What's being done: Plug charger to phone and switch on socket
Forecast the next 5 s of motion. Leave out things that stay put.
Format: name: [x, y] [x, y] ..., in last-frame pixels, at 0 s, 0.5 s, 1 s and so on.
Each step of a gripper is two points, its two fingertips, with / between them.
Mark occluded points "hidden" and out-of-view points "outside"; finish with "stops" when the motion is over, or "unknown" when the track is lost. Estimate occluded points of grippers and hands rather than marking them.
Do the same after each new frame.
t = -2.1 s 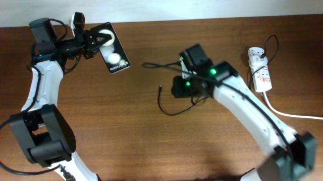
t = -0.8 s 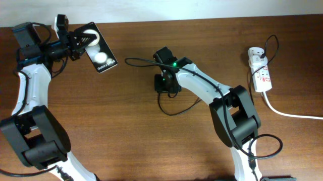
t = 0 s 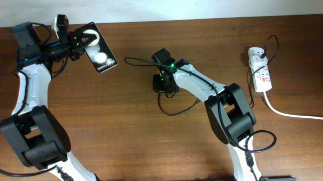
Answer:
black Galaxy phone: [96, 47] [96, 48] [98, 48] [104, 48] [107, 48] [107, 48] [109, 48] [110, 48] [112, 49] [124, 52] [142, 55]
black charger cable: [207, 98] [214, 100] [224, 104] [221, 104] [220, 104] [219, 105] [219, 104] [217, 101] [217, 98] [224, 96] [217, 95]
robot's left gripper: [96, 38]/[96, 37] [96, 38]/[96, 38] [98, 38]/[98, 38] [108, 38]/[108, 38] [108, 38]/[108, 38] [108, 38]/[108, 38] [110, 38]/[110, 38] [111, 38]/[111, 38] [111, 39]/[111, 38] [124, 41]/[124, 40] [146, 45]/[146, 45]
robot's right gripper: [158, 90]/[161, 90] [173, 95]/[173, 95] [177, 90]/[177, 90] [174, 94]/[175, 94] [172, 98]/[176, 97] [170, 102]/[177, 102] [168, 99]/[169, 99] [165, 92]/[165, 92] [164, 90]/[164, 90] [185, 89]/[185, 89] [168, 87]/[168, 87]

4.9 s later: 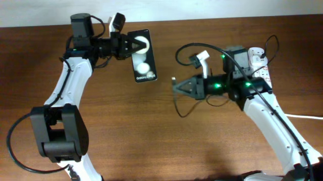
black Galaxy phone: [142, 56] [142, 52] [145, 50] [149, 50] [152, 51] [152, 52] [149, 52] [149, 51] [150, 50] [152, 50] [155, 51]
black charger cable: [219, 95] [209, 95] [208, 95] [208, 95] [208, 95] [207, 94] [210, 94] stops
robot's left gripper: [145, 45]/[145, 45] [145, 42]/[145, 42] [145, 38]/[145, 38] [153, 39]/[153, 39] [156, 41]/[156, 40] [156, 41]/[156, 41] [152, 41]/[152, 40] [151, 39]/[151, 39] [151, 39]/[151, 38] [155, 39]/[155, 39] [159, 40]/[159, 40]
robot's right gripper: [174, 88]/[174, 88] [156, 91]/[156, 91] [156, 89]/[156, 89] [156, 89]/[156, 89] [156, 89]/[156, 89] [155, 88]/[155, 88] [163, 85]/[163, 85] [163, 90]/[163, 90] stops

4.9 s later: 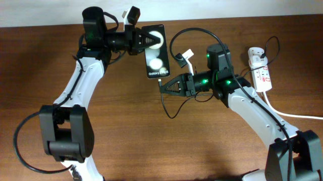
black Galaxy phone: [155, 51] [155, 51] [156, 51] [156, 51] [156, 51] [156, 51] [155, 50] [155, 50] [155, 51] [149, 64] [140, 81]
robot's left gripper: [159, 40]/[159, 40] [159, 40]/[159, 40] [160, 41]/[160, 40] [160, 41]/[160, 40] [160, 41]/[160, 40] [160, 40]/[160, 40] [159, 40]/[159, 39] [159, 39]/[159, 39] [159, 41]/[159, 41] [154, 51]/[154, 50] [138, 75]/[138, 75]
robot's right gripper: [161, 90]/[161, 90] [161, 89]/[161, 89] [161, 89]/[161, 89] [161, 89]/[161, 89] [161, 89]/[161, 89] [161, 87]/[161, 87] [161, 85]/[161, 85] [161, 84]/[161, 84] [165, 80]/[166, 79] [166, 86]/[168, 86] [168, 87]/[170, 88]

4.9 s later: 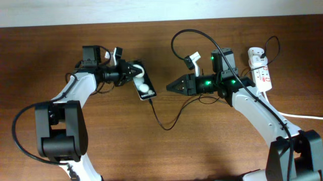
black Galaxy phone: [142, 80] [132, 85] [124, 90] [123, 92] [122, 93] [122, 95] [121, 95] [120, 96] [122, 95] [124, 95] [126, 95]
black charger cable: [207, 98] [203, 100] [200, 101] [199, 100] [198, 99] [198, 99] [198, 100] [198, 100] [199, 99] stops
robot's left gripper: [141, 71]/[141, 71] [130, 82]/[130, 82] [121, 77]/[122, 77] [122, 85]/[123, 85] [122, 86]/[122, 86] [122, 88]/[122, 88] [121, 88]/[123, 87] [118, 90]/[125, 87] [114, 91]/[126, 86] [110, 90]/[129, 83] [87, 45]/[113, 40]
robot's right gripper: [168, 88]/[170, 88] [168, 87]/[170, 88] [168, 87]/[170, 88] [168, 89]/[171, 90] [168, 89]/[171, 89] [168, 89]/[171, 89] [168, 89]/[171, 89] [168, 89]/[171, 89] [168, 89]/[171, 89] [169, 90]/[172, 91] [192, 93]/[199, 93]

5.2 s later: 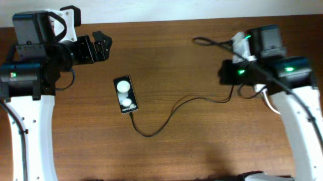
robot's right gripper: [221, 73]/[221, 73] [295, 68]/[295, 68] [288, 63]/[288, 63] [274, 64]/[274, 64] [267, 64]/[267, 64] [266, 67]/[266, 67] [264, 67]/[264, 67] [264, 67]/[264, 67] [263, 71]/[263, 71] [289, 41]/[289, 41] [235, 51]/[235, 51]

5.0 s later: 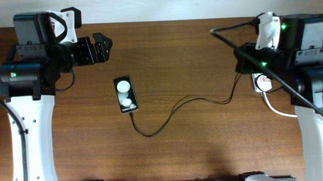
robot's left gripper: [83, 46]/[110, 42] [83, 46]/[110, 42] [83, 46]/[110, 42] [83, 46]/[110, 42] [83, 46]/[110, 42] [83, 46]/[110, 42] [83, 46]/[110, 42] [83, 46]/[110, 42] [83, 46]/[110, 42] [77, 55]/[106, 51] [72, 84]/[102, 81]
robot's right gripper: [235, 51]/[235, 51] [221, 62]/[232, 60] [213, 70]/[245, 64] [224, 66]/[258, 61] [236, 59]/[270, 57] [228, 96]/[257, 95] [225, 106]/[251, 105] [224, 109]/[250, 107] stops

